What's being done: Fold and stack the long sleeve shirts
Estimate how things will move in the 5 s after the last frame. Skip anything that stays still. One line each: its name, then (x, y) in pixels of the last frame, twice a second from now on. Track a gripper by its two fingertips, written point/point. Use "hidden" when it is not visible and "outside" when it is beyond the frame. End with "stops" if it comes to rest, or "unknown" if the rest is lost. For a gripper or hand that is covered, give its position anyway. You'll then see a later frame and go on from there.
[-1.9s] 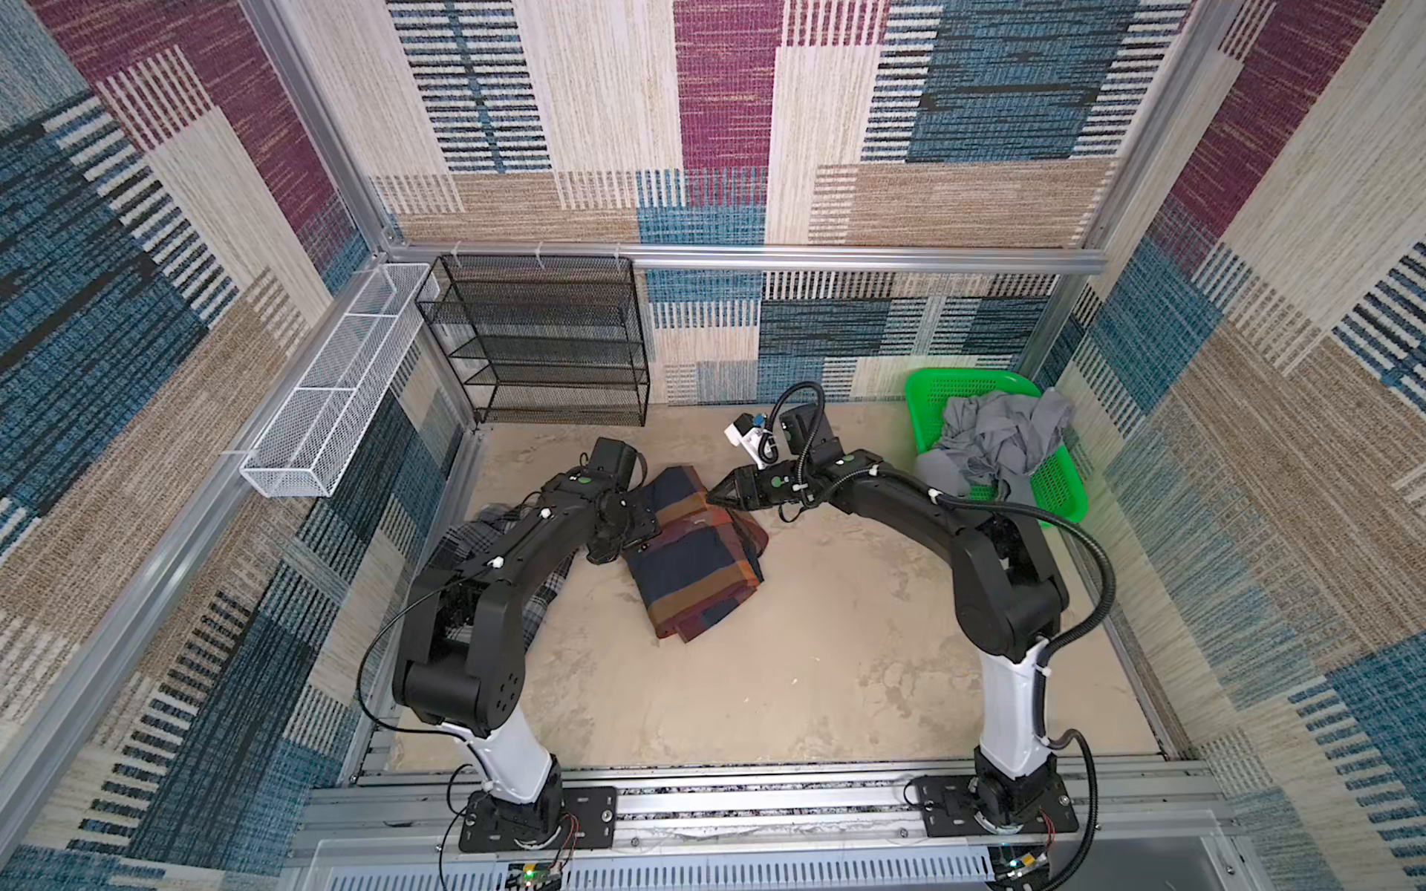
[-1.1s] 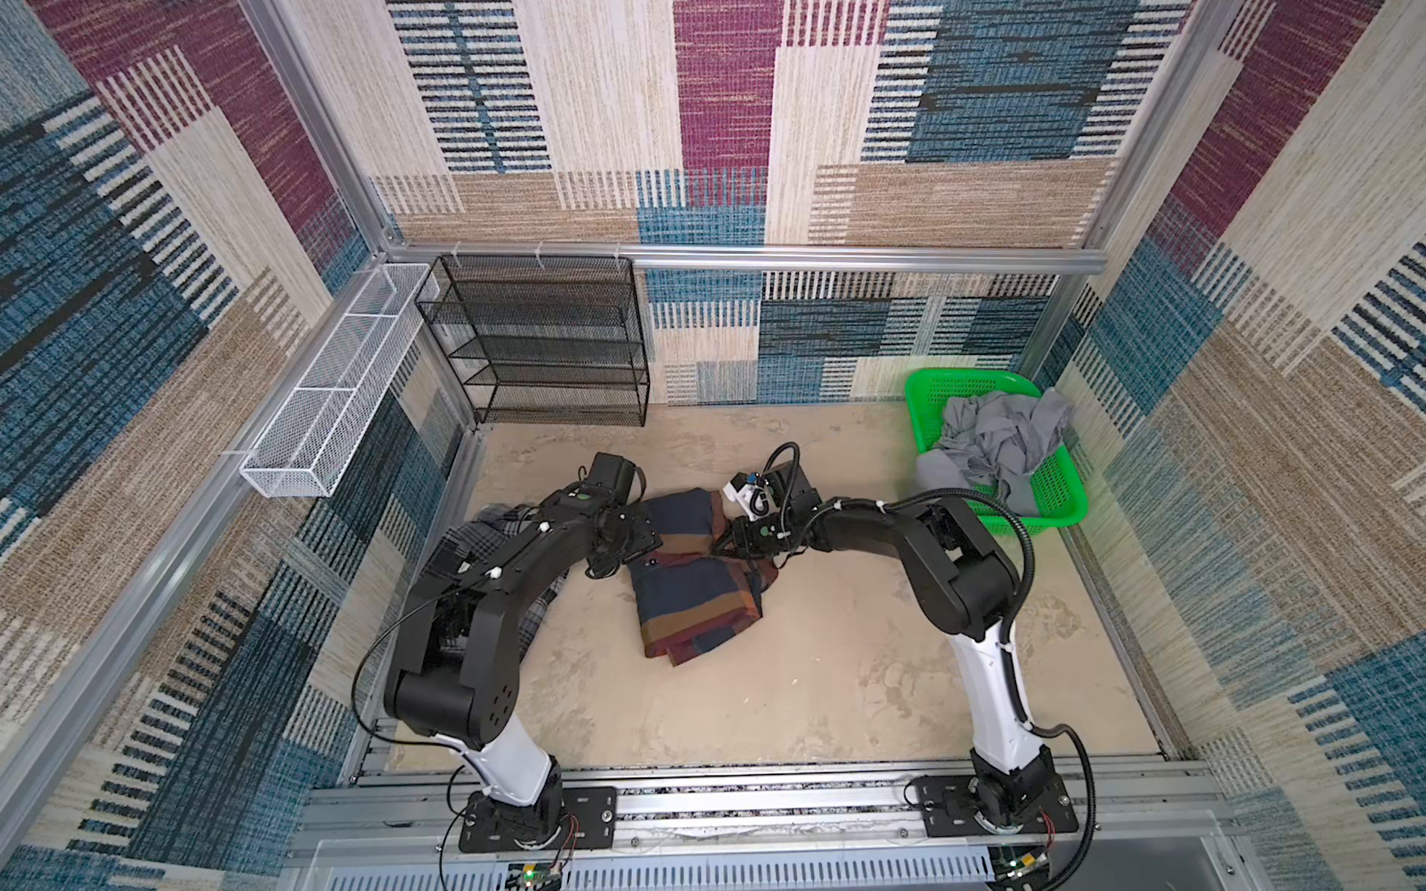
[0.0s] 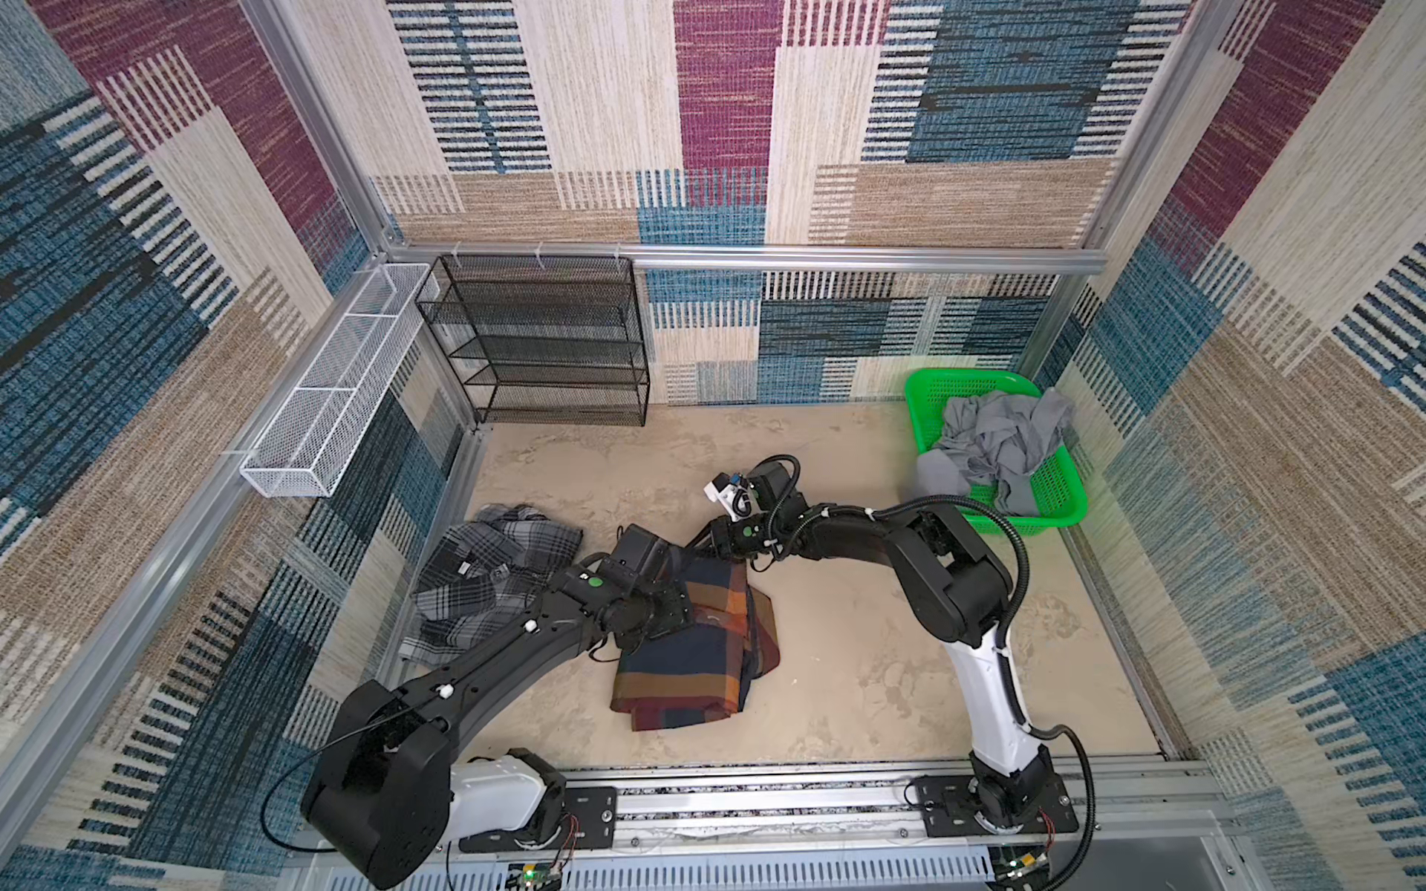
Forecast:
red, orange and navy plaid shirt: (691, 635) (691, 635) (691, 635) (688, 632) (688, 629) (687, 626) (687, 621) (688, 616) (708, 611) (755, 601) (803, 592)
robot's left gripper: (654, 628)/(693, 613) (638, 619)/(679, 605) (629, 617)/(671, 604) (627, 623)/(669, 610) (634, 628)/(675, 615) (636, 639)/(677, 625) (647, 649)/(686, 632) (658, 643)/(696, 628) (650, 615)/(693, 595) (561, 564)/(609, 539) (582, 594)/(622, 568)
robot's right gripper: (686, 549)/(696, 551) (730, 543)/(749, 542) (729, 561)/(741, 561) (709, 541)/(710, 540) (696, 543)/(713, 541) (748, 573)/(780, 567) (721, 608)/(748, 601) (718, 609)/(725, 609) (729, 583)/(731, 583) (787, 538)/(790, 537) (826, 527)/(830, 525)

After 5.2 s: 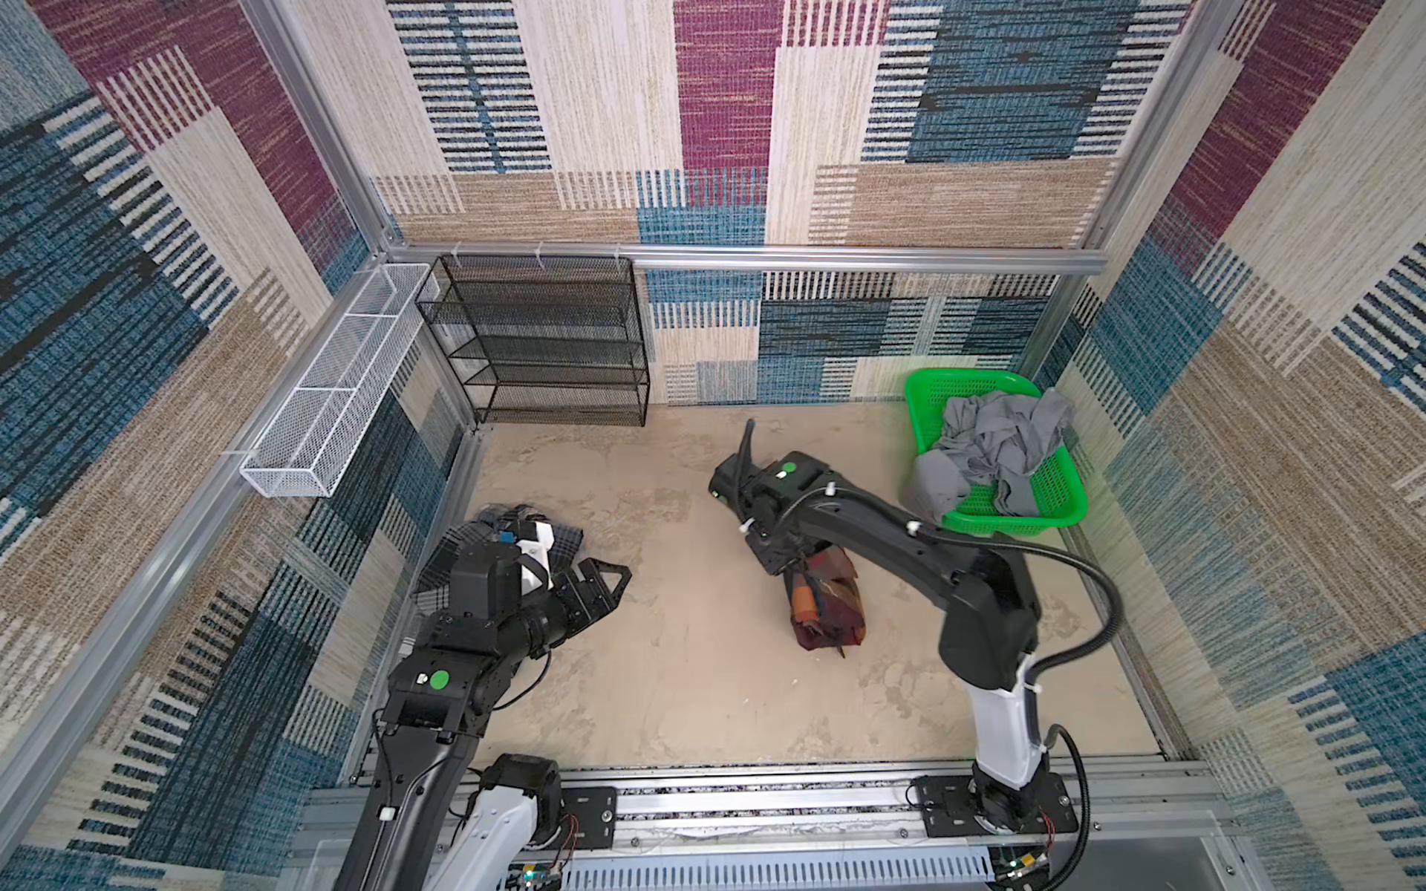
red, orange and navy plaid shirt: (822, 588) (726, 571) (717, 584) (717, 584) (717, 584) (716, 593) (711, 609) (711, 610) (706, 613) stops
robot's left gripper: (591, 597)/(628, 571) (589, 614)/(625, 589) (581, 635)/(619, 610) (593, 652)/(627, 624) (640, 660)/(677, 630) (655, 633)/(687, 608) (647, 617)/(667, 603) (620, 617)/(645, 597) (622, 623)/(646, 603) (624, 623)/(649, 602) (624, 635)/(657, 609)
robot's right gripper: (793, 549)/(796, 547) (693, 605)/(706, 591) (643, 643)/(673, 608) (693, 566)/(737, 536) (759, 554)/(792, 546) (748, 566)/(765, 561) (743, 626)/(771, 617) (749, 628)/(754, 627) (710, 663)/(720, 660) (710, 563)/(725, 560) (717, 547)/(740, 540)

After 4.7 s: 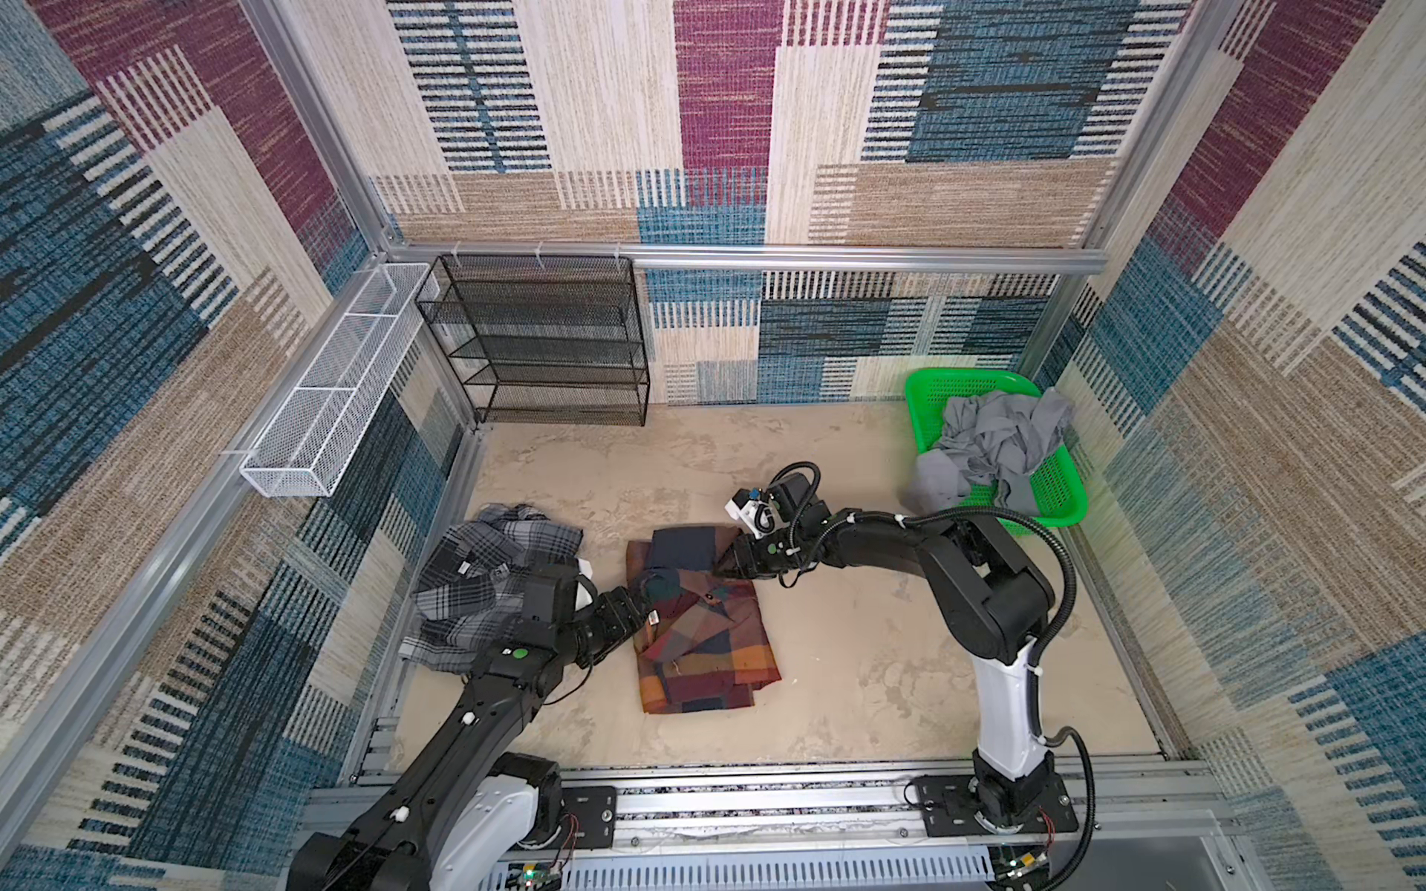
red, orange and navy plaid shirt: (702, 619) (697, 621) (697, 621) (647, 587) (597, 552) (532, 566) (512, 569) (496, 574) (488, 579) stops
robot's left gripper: (624, 626)/(651, 603) (624, 638)/(657, 612) (636, 634)/(662, 613) (652, 613)/(655, 611) (579, 526)/(582, 524) (507, 548)/(511, 546) (450, 562)/(454, 559) (433, 562)/(437, 560) (408, 573)/(443, 552) (408, 559)/(456, 517) (426, 547)/(478, 507)
robot's right gripper: (713, 570)/(726, 570) (737, 582)/(766, 574) (738, 611)/(759, 610) (714, 618)/(715, 618) (629, 559)/(631, 559) (556, 559)/(558, 559) (520, 560)/(522, 560) (510, 559)/(512, 559) (517, 572)/(519, 573) (509, 569)/(534, 572) (527, 556)/(573, 560)

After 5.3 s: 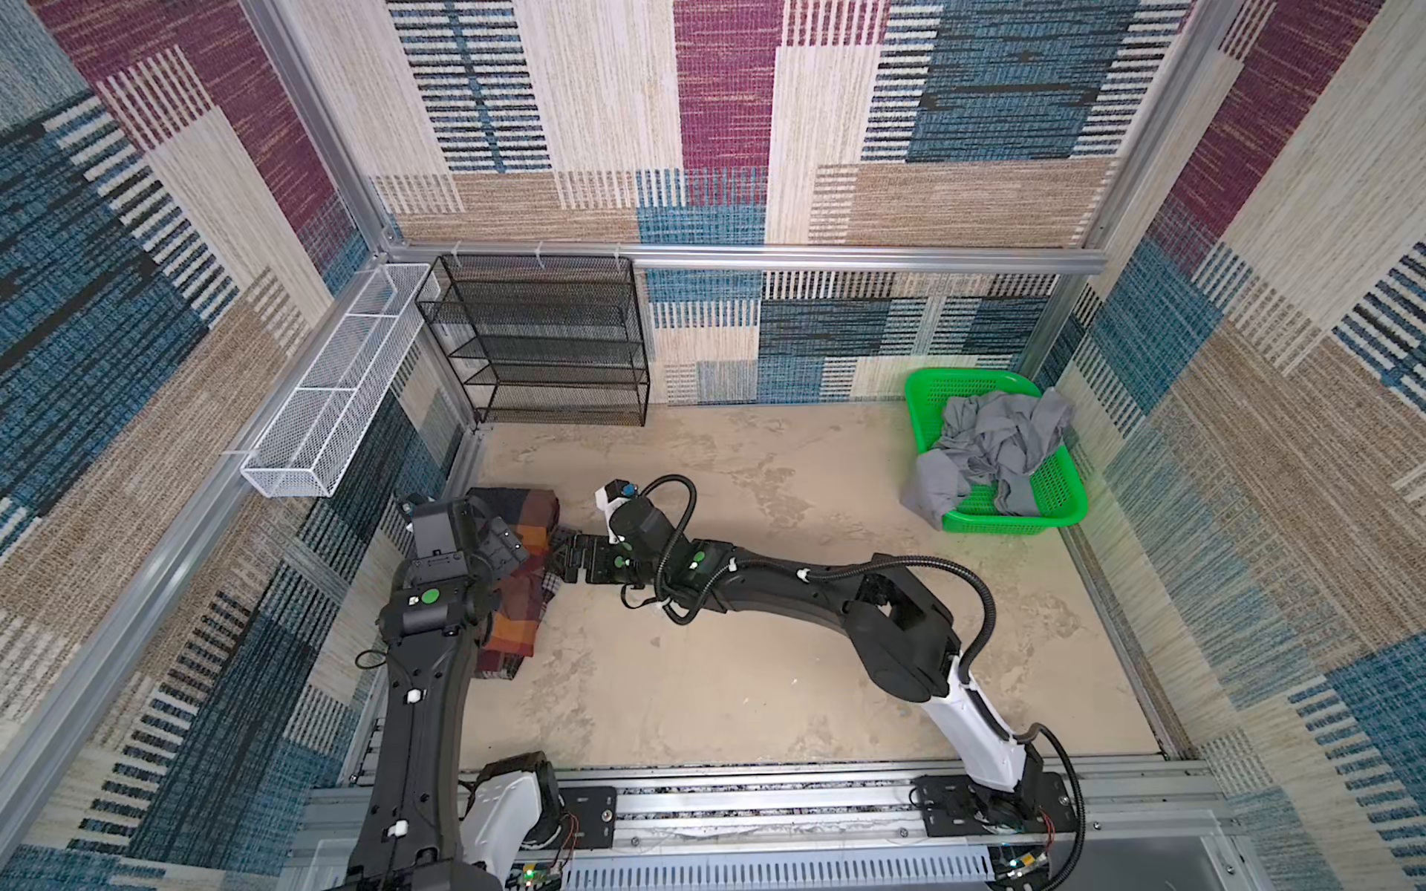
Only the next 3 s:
red, orange and navy plaid shirt: (481, 577) (481, 577) (481, 577) (481, 577) (481, 567) (484, 550) (484, 548)
robot's left gripper: (452, 574)/(502, 537) (512, 572)/(567, 543) (532, 575)/(589, 557) (515, 568)/(573, 553) (517, 556)/(573, 543) (524, 540)/(578, 530) (526, 539)/(581, 531)
robot's right gripper: (548, 554)/(595, 556) (644, 480)/(702, 465) (888, 487)/(954, 488) (946, 505)/(1009, 520) (936, 517)/(995, 527) (924, 519)/(981, 522) (917, 519)/(973, 519)

